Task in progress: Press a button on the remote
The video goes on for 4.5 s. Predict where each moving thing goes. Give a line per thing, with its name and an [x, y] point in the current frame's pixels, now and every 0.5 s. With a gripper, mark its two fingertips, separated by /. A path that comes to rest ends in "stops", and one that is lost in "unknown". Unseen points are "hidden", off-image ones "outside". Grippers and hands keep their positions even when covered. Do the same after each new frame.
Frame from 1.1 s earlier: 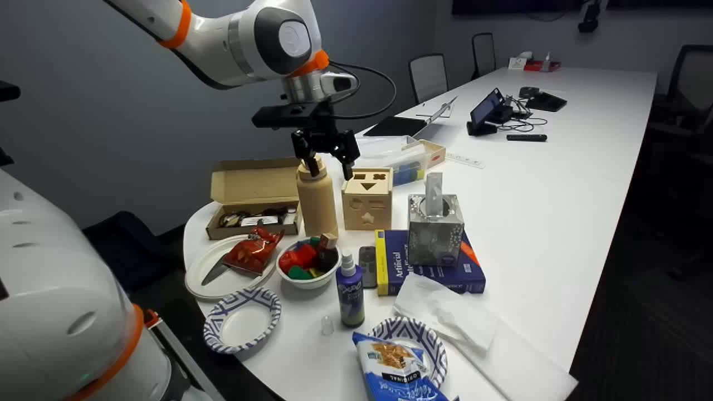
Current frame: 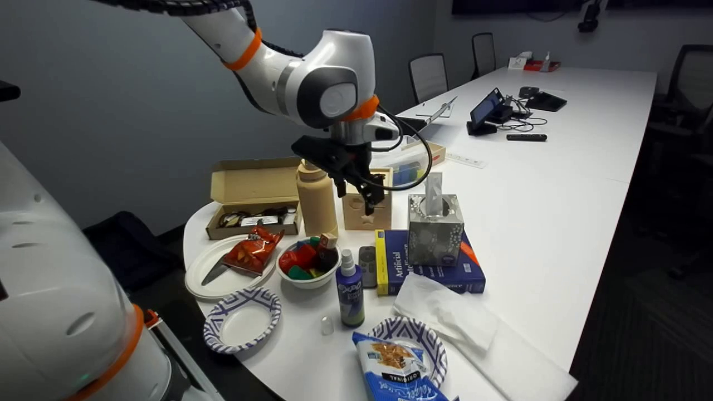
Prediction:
gripper: [369, 213]/[343, 197] [368, 230]/[354, 217] [364, 237]/[362, 235] [364, 246]/[364, 246] [362, 251]/[362, 251] [364, 253]/[364, 253] stops

